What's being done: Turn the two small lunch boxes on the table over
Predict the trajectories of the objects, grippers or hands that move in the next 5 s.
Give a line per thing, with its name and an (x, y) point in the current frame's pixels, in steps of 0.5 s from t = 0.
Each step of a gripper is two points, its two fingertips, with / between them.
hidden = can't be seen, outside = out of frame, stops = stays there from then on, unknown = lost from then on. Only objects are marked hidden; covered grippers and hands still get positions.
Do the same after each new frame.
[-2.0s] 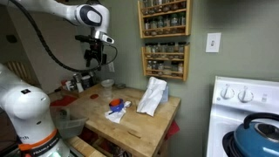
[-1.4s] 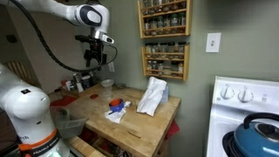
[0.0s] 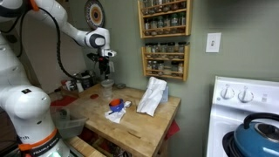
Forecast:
small clear plastic lunch box: (107, 94) (107, 94) (107, 94) (107, 94) (107, 94) (107, 94) (109, 93) (115, 90) (119, 90) (120, 92) (119, 94)
gripper: (107, 79)/(102, 75) (108, 85)/(105, 81) (108, 91)/(107, 86) (108, 94)/(108, 88) (108, 97)/(108, 92) (108, 98)/(108, 93) (109, 96)/(110, 92) (115, 89)/(116, 86) (119, 91)/(121, 89) (119, 92)/(121, 90) (118, 95)/(120, 94)

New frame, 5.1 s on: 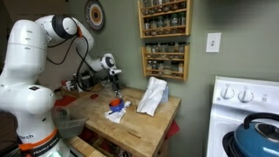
small clear plastic lunch box: (119, 94) (114, 95) (114, 96) (114, 96) (114, 96) (114, 96) (114, 97) (113, 95) (113, 93) (117, 93) (120, 92)
gripper: (118, 95)/(119, 94) (118, 93)/(120, 92) (122, 94)/(123, 92) (124, 96)/(123, 94) (122, 99)/(121, 97) (120, 101)/(118, 99) (116, 102)/(114, 100) (114, 100)/(113, 98) (114, 95)/(114, 95) (121, 95)/(120, 95) (123, 94)/(122, 94)

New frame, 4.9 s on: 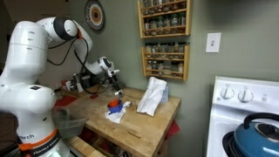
small clear plastic lunch box: (119, 93) (123, 90) (124, 88) (125, 86) (124, 83) (123, 83) (123, 85) (124, 86) (125, 87) stops
gripper: (121, 94)/(121, 95) (127, 91)/(124, 90) (129, 88)/(125, 88) (129, 87)/(125, 86) (130, 79)/(125, 79) (129, 80)/(124, 79) (131, 85)/(127, 84) (132, 86)/(127, 85) (132, 87)/(125, 87) (131, 86)/(123, 85) (128, 91)/(120, 89)

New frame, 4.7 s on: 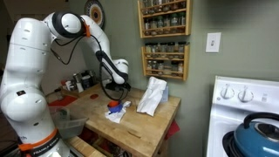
gripper: (129, 91)/(121, 89) (127, 90)/(120, 89) (118, 98)/(110, 95) (112, 98)/(104, 94) (111, 92)/(104, 88) (112, 88)/(105, 84) (115, 88)/(109, 85) (115, 88)/(107, 86) (118, 90)/(110, 88) (120, 90)/(112, 89) (121, 90)/(112, 90)

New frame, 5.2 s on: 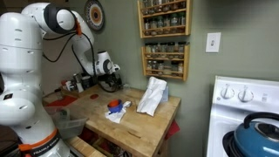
gripper: (120, 88)/(111, 87) (116, 86)/(108, 85) (116, 87)/(107, 86) (115, 88)/(107, 87) (117, 89)/(109, 89) (118, 92)/(110, 92) (120, 94)/(111, 94) (118, 87)/(109, 86) (116, 83)/(106, 84) (113, 84)/(103, 87) (111, 86)/(102, 89)

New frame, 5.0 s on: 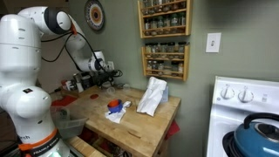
gripper: (111, 86)/(102, 89) (112, 87)/(103, 91) (113, 90)/(106, 93) (113, 90)/(108, 91) (111, 88)/(106, 89) (111, 88)/(105, 88) (108, 87)/(102, 88) (108, 85)/(103, 86) stops

